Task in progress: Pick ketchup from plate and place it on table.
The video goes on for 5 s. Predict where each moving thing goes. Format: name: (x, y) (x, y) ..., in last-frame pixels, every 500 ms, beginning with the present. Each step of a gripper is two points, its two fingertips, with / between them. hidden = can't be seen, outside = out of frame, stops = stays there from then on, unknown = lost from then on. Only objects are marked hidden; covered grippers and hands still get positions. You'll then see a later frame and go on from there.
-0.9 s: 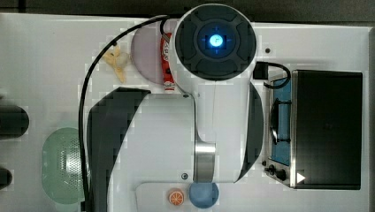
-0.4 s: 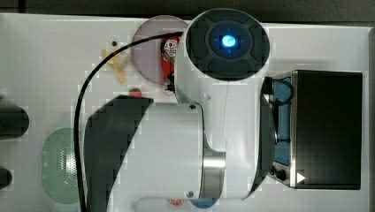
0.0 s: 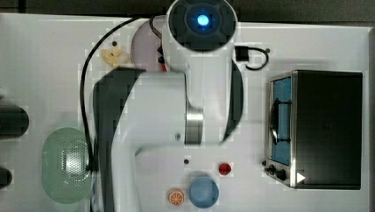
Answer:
red ketchup bottle: (170, 61) hidden (170, 61) (170, 61) (170, 61) hidden (171, 61) (171, 58) hidden (195, 121) (192, 127)
gripper: (201, 88)/(173, 64) (193, 79)/(166, 65) (197, 67)/(171, 60) (186, 57)/(161, 53) (181, 59)/(158, 56) (179, 61)/(163, 59) (179, 59)/(163, 57) (183, 53)/(165, 51) (188, 41)/(166, 36) (212, 86)/(191, 79) (210, 124)/(192, 117)

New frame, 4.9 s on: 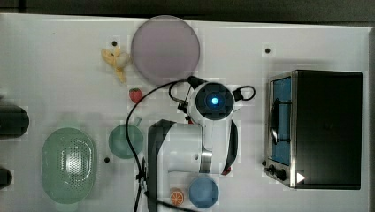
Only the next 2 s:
red ketchup bottle: (192, 127) hidden hidden (186, 131) (186, 131)
gripper: (210, 118)/(192, 111) (207, 134)/(187, 127) (209, 129)/(185, 120) (222, 109)/(194, 87) (228, 135)/(197, 102)

